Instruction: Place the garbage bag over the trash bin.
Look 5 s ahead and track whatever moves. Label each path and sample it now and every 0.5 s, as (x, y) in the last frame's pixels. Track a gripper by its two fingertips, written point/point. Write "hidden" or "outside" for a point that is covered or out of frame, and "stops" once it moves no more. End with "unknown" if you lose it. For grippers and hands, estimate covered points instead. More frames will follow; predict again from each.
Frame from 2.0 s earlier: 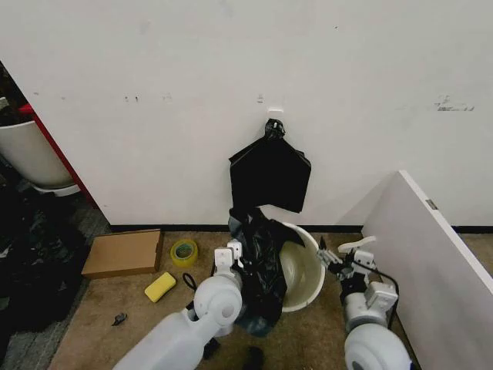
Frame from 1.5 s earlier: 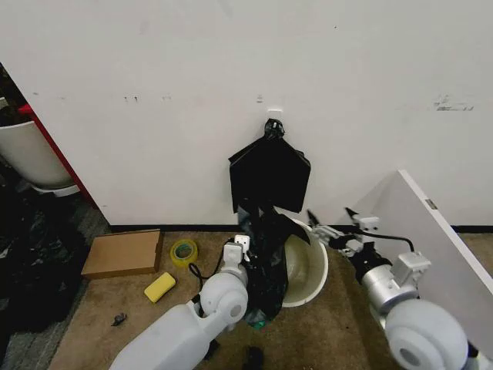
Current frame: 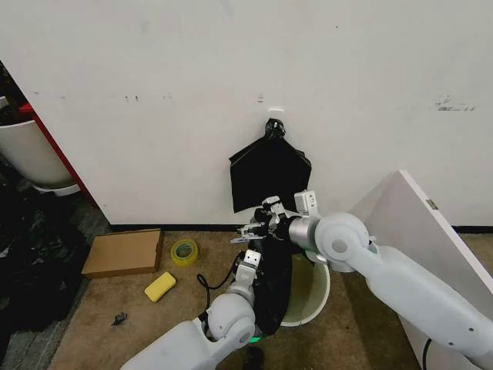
black garbage bag: (271, 274) (271, 275) (270, 276) (270, 273) (269, 262) (267, 259) (263, 257) (259, 255) (259, 254) (271, 257) (279, 257)
round white trash bin: (287, 282) (287, 283) (288, 284) (287, 281) (280, 268) (274, 267) (270, 264) (267, 260) (267, 258) (277, 263) (283, 266)
robot's left gripper: (255, 258)/(255, 258) (256, 261)/(256, 261) (257, 260)/(257, 260) (257, 260)/(257, 260) (244, 244)/(245, 244) (236, 242)/(236, 242) (232, 241)/(232, 241) (228, 243)/(228, 243) (232, 240)/(232, 240) (250, 244)/(250, 244) (249, 244)/(249, 244)
robot's right gripper: (260, 221)/(236, 228) (262, 225)/(240, 232) (253, 227)/(245, 229) (250, 229)/(250, 229) (291, 205)/(291, 205) (317, 215)/(317, 215) (315, 211)/(311, 212) (341, 199)/(327, 200) (333, 229)/(303, 231) (318, 244)/(293, 245) (309, 250)/(300, 250)

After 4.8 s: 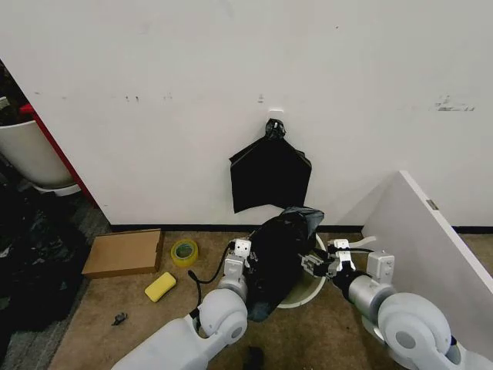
black garbage bag: (279, 259) (280, 255) (283, 247) (282, 249) (275, 244) (261, 238) (264, 240) (273, 247) (273, 249) (267, 252) (264, 254)
round white trash bin: (283, 266) (283, 265) (277, 260) (275, 257) (270, 252) (258, 244) (261, 247) (270, 254) (271, 255) (266, 256) (264, 257)
robot's left gripper: (249, 244)/(249, 244) (248, 244)/(248, 244) (239, 241)/(240, 241) (241, 236)/(241, 236) (233, 236)/(233, 236) (217, 237)/(217, 237) (226, 238)/(226, 238) (232, 242)/(232, 242) (232, 244)/(233, 244) (225, 247)/(225, 247) (229, 253)/(229, 253)
robot's right gripper: (312, 250)/(297, 251) (304, 250)/(304, 250) (330, 246)/(330, 246) (331, 251)/(331, 251) (331, 247)/(326, 247) (331, 245)/(311, 252) (297, 262)/(274, 286) (287, 269)/(279, 277) (282, 278)/(282, 278) (278, 302)/(278, 302) (280, 300)/(280, 300)

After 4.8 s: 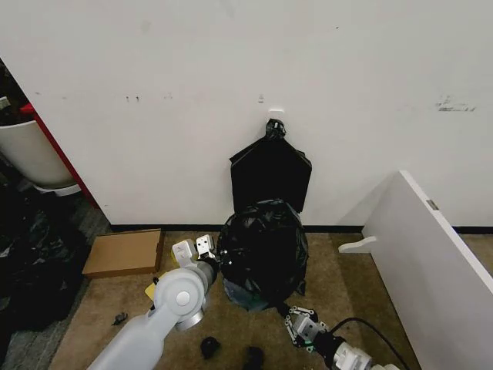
black garbage bag: (263, 254) (265, 254) (256, 251) (244, 252) (246, 263) (254, 278) (260, 287) (263, 288) (266, 290) (270, 296) (267, 287)
round white trash bin: (263, 256) (265, 258) (257, 258) (244, 259) (246, 267) (254, 282) (260, 289) (262, 290) (266, 292) (270, 294) (266, 289)
robot's left gripper: (228, 251)/(228, 251) (232, 258)/(232, 258) (222, 256)/(222, 256) (214, 253)/(214, 253) (208, 254)/(208, 254) (220, 262)/(220, 262) (226, 263)/(226, 263) (227, 263)/(227, 264) (230, 265)/(230, 265) (235, 262)/(235, 263) (234, 263)/(234, 263)
robot's right gripper: (273, 304)/(273, 304) (283, 303)/(283, 303) (289, 299)/(282, 308) (302, 291)/(283, 315) (337, 245)/(324, 261) (320, 233)/(308, 242) (314, 250)/(304, 257) (304, 256)/(301, 258) (305, 253)/(305, 253) (307, 255)/(307, 255) (321, 249)/(314, 251)

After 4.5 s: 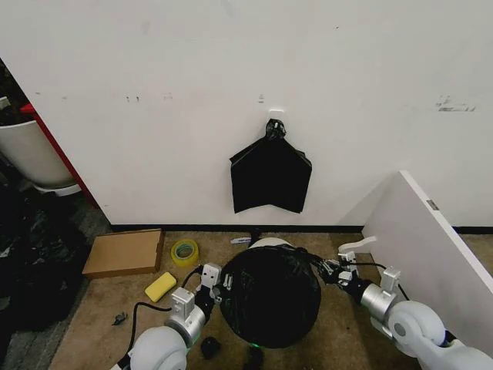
black garbage bag: (270, 296) (267, 287) (263, 277) (270, 273) (289, 277) (307, 283) (318, 296) (319, 301) (318, 304) (316, 307) (314, 309)
round white trash bin: (270, 294) (266, 289) (263, 282) (269, 277) (288, 281) (307, 285) (317, 295) (318, 299) (316, 301) (314, 303) (312, 304)
robot's left gripper: (235, 262)/(235, 263) (234, 263)/(234, 263) (228, 261)/(228, 261) (234, 250)/(234, 250) (259, 250)/(260, 250) (267, 264)/(267, 264) (275, 272)/(275, 272) (276, 274)/(276, 274) (274, 273)/(274, 273) (274, 278)/(274, 278) (275, 281)/(275, 281)
robot's right gripper: (307, 255)/(307, 255) (321, 249)/(314, 251) (351, 233)/(329, 231) (320, 243)/(300, 245) (298, 266)/(295, 266) (299, 268)/(298, 268) (302, 275)/(302, 275) (305, 277)/(305, 277) (298, 277)/(298, 277) stops

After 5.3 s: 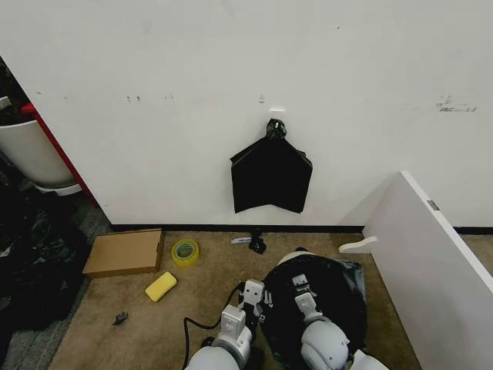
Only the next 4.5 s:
black garbage bag: (313, 310) (280, 281) (259, 276) (256, 277) stops
round white trash bin: (310, 304) (279, 284) (258, 278) (255, 279) stops
robot's left gripper: (270, 279)/(270, 279) (241, 265)/(241, 265) (221, 275)/(221, 275) (219, 272)/(224, 269) (210, 277)/(230, 269) (180, 258)/(214, 260) (149, 263)/(189, 265) (164, 272)/(203, 275) (159, 269)/(197, 271) (160, 265)/(198, 268)
robot's right gripper: (301, 278)/(301, 278) (286, 261)/(286, 261) (333, 240)/(326, 240) (353, 255)/(327, 253) (353, 257)/(317, 254) (374, 262)/(336, 261) (381, 266)/(340, 266) stops

